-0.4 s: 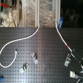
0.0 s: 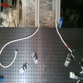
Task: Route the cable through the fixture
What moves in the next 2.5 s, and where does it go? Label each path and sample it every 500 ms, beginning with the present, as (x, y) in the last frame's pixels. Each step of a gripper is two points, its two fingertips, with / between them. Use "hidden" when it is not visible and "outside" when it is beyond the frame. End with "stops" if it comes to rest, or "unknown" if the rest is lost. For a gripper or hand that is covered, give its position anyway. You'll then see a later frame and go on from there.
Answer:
robot's right gripper: (82, 46)/(82, 45) (77, 42)/(78, 41) (71, 39)/(71, 38) (65, 36)/(65, 35) (62, 36)/(62, 36) (62, 34)/(62, 34)

